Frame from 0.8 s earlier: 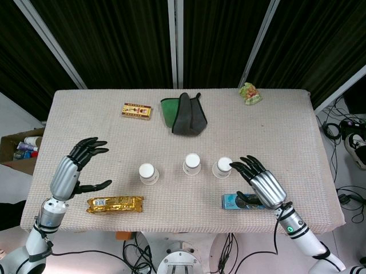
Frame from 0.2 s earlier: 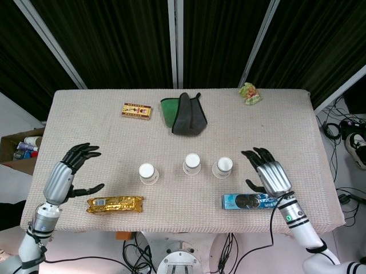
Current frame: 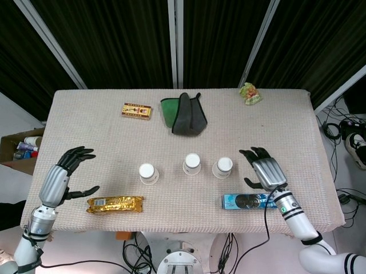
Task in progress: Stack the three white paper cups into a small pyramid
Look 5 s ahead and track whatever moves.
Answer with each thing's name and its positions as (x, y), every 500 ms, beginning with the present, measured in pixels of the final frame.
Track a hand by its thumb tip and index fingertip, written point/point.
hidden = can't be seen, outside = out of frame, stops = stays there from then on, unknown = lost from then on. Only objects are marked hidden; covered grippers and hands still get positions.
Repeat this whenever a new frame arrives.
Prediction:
white paper cup: (222, 167) (222, 167) (220, 167) (211, 166) (205, 165) stops
left robot hand: (99, 187)/(95, 156) (95, 188)/(93, 158) (94, 188)/(90, 158) (92, 189)/(88, 158) (90, 189)/(86, 158) (90, 189)/(86, 158) (98, 191)/(99, 161) (119, 189)/(128, 161) (136, 185)/(148, 162) (142, 181)/(153, 160) (144, 178)/(153, 162)
right robot hand: (245, 179)/(240, 151) (230, 174)/(222, 152) (224, 172)/(217, 155) (216, 171)/(208, 155) (209, 170)/(201, 154) (210, 171)/(200, 151) (224, 167)/(213, 141) (266, 167)/(262, 136) (284, 171)/(284, 139) (288, 173)/(288, 141) (290, 173)/(292, 141)

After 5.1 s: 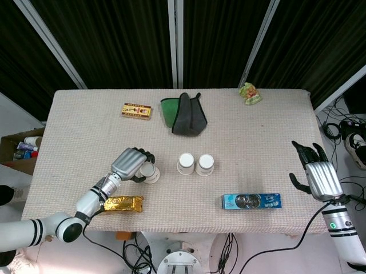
white paper cup: (150, 173) (152, 163) (188, 161) (196, 158) stops
left robot hand: (145, 178)/(153, 162) (147, 169)/(154, 151) (183, 167)/(193, 150) (193, 163)/(204, 147) (195, 161)/(205, 145) (194, 161)/(204, 145) (193, 162)/(204, 145) (192, 163)/(202, 147) (191, 162)/(204, 143) (186, 163)/(203, 140) (149, 142)/(158, 111)
right robot hand: (290, 174)/(292, 142) (295, 172)/(298, 140) (303, 175)/(308, 142) (306, 177)/(313, 144) (307, 178)/(314, 145) (307, 177)/(314, 144) (308, 177)/(315, 144) (308, 176)/(316, 144) (309, 176)/(316, 144) (309, 175)/(316, 143) (313, 175)/(319, 144)

